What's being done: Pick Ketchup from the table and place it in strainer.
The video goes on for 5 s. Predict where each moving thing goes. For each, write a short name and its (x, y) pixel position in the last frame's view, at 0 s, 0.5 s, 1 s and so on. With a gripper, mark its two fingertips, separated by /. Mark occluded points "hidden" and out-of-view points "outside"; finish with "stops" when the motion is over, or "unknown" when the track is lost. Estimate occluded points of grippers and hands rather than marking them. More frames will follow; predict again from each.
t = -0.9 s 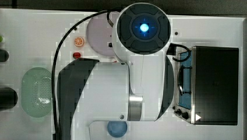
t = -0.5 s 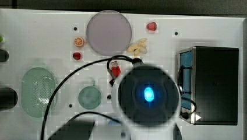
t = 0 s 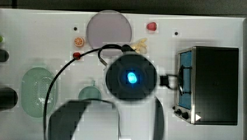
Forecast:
red ketchup bottle: hidden hidden hidden hidden hidden hidden hidden (90, 62) (63, 75) (37, 88) (44, 89)
gripper: (135, 93)/(115, 75) (132, 89)/(114, 81) (128, 83)/(110, 83) (128, 79)/(112, 82) (128, 82)/(113, 84) (126, 82)/(115, 84) (126, 81)/(112, 84) (88, 68)/(71, 71) (44, 90)/(29, 93) (37, 101)/(23, 103) (44, 97)/(27, 97)

